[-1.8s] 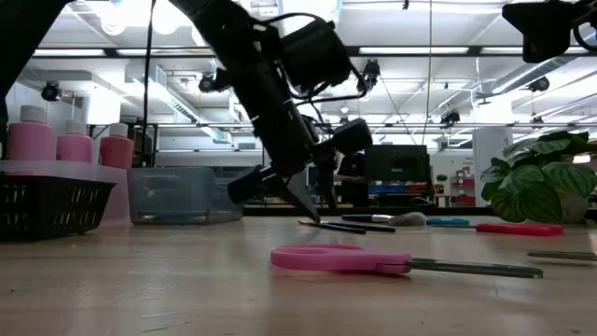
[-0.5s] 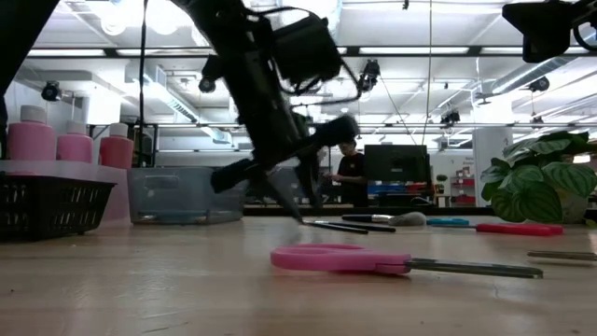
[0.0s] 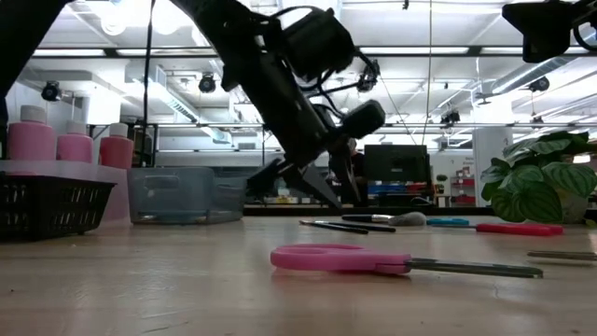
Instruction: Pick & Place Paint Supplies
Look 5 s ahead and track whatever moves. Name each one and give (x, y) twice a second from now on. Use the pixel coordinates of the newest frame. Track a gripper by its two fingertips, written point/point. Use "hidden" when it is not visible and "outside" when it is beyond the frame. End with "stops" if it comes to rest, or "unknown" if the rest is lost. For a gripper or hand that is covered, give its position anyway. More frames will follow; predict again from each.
thin black paintbrush with orange tip: (332, 227) (332, 227) (312, 228) (292, 229) (284, 228) (284, 228) (284, 228) (285, 227) (285, 215) (282, 186) (279, 156)
slim black brush: (356, 226) (356, 226) (359, 226) (362, 226) (362, 226) (362, 226) (362, 226) (370, 226) stops
robot's left gripper: (343, 206)/(358, 198) (340, 224)/(356, 217) (321, 231)/(338, 225) (288, 237)/(305, 233) (280, 199)/(294, 195) (272, 213)/(280, 213) (268, 232)/(277, 232) (271, 232)/(271, 232) (271, 233)/(271, 233) (271, 219)/(271, 219) (272, 171)/(272, 171)

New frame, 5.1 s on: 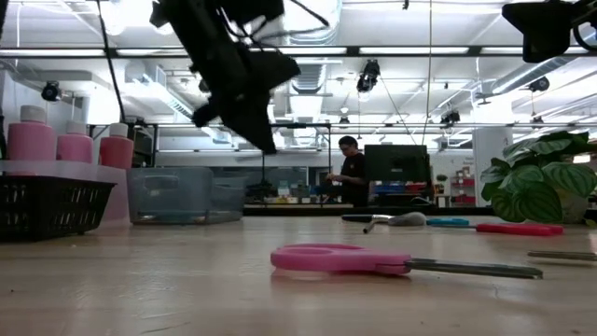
thin black paintbrush with orange tip: (278, 150) (245, 160) (211, 170) (189, 181) (183, 191) (173, 217) stops
robot's left gripper: (271, 151)/(271, 151) (221, 113)/(221, 113) (201, 162)/(201, 162) (191, 184)/(191, 184) (191, 186)/(192, 185) (193, 185)/(202, 182) (239, 142)/(246, 138) (269, 65)/(269, 56) (247, 24)/(244, 16) (247, 19)/(244, 11) (247, 24)/(243, 16)

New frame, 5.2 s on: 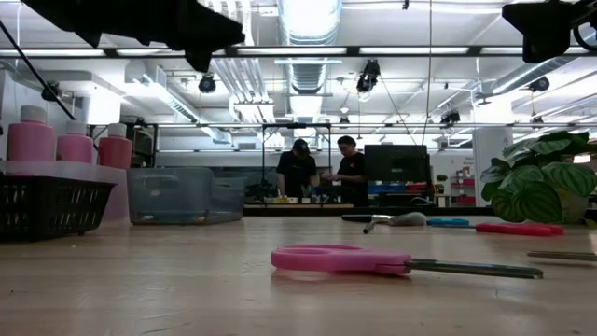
robot's left gripper: (244, 36)/(241, 28) (232, 71)/(229, 63) (232, 70)/(229, 62) (233, 70)/(229, 63) (232, 72)/(228, 65) (232, 70)/(228, 64) (234, 67)/(230, 60) stops
robot's right gripper: outside/(505, 13) outside/(505, 13) outside/(505, 13) outside outside/(470, 41) outside (400, 47)/(425, 67) (344, 96)/(369, 109) (355, 165)/(380, 168) (355, 202)/(380, 202) (360, 224)/(384, 222)

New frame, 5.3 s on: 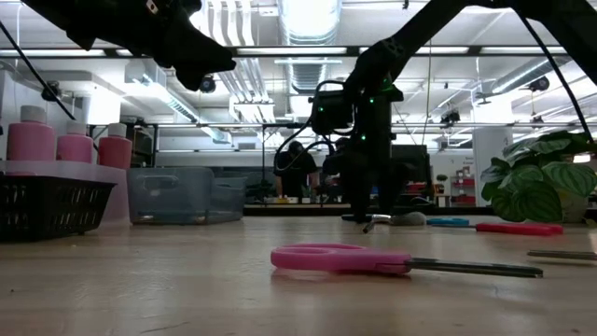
large fluffy brush: (385, 219) (385, 219) (385, 219) (384, 219) (381, 210) (370, 191) (326, 136) (286, 165) (260, 194) (255, 207) (255, 205)
robot's right gripper: (360, 224)/(384, 222) (366, 223)/(374, 222) (366, 222)/(369, 222) (367, 223)/(369, 222) (366, 223)/(369, 223) (354, 189)/(357, 190) (304, 128)/(307, 131) (263, 146)/(266, 150) (231, 190)/(235, 193) (233, 199)/(238, 202) (231, 196)/(236, 199)

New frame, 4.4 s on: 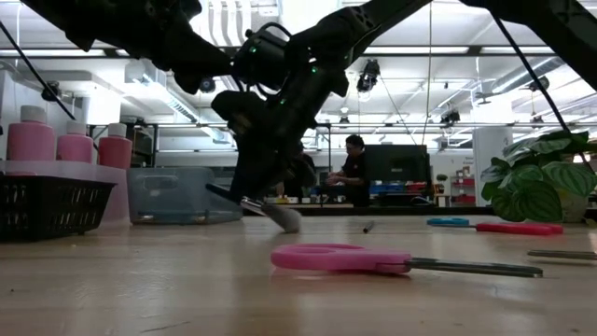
large fluffy brush: (256, 207) (255, 204) (255, 205) (246, 220) stops
robot's left gripper: (233, 69)/(230, 61) (234, 67)/(230, 60) (234, 67)/(230, 59) (228, 79)/(224, 72) (228, 79)/(224, 72) (225, 85)/(221, 78) (223, 88)/(219, 82) (223, 89)/(218, 82) (222, 89)/(218, 83) (221, 89)/(217, 82) (232, 105)/(227, 100)
robot's right gripper: (234, 201)/(238, 203) (232, 196)/(236, 199) (231, 195)/(235, 198) (225, 191)/(241, 202) (223, 180)/(242, 194) (256, 130)/(271, 144) (338, 94)/(342, 110) (360, 78)/(362, 96) stops

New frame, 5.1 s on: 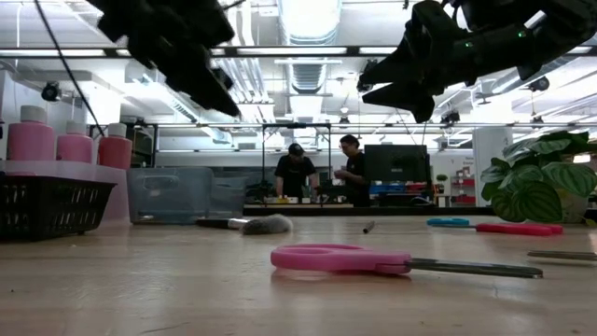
robot's left gripper: (237, 114)/(232, 109) (256, 169)/(252, 167) (261, 174)/(257, 172) (263, 173)/(259, 171) (263, 173)/(260, 171) (264, 174)/(257, 170) (250, 192)/(238, 191) (255, 211)/(241, 212) (250, 227)/(236, 231) (244, 229)/(242, 230) (244, 229)/(242, 230)

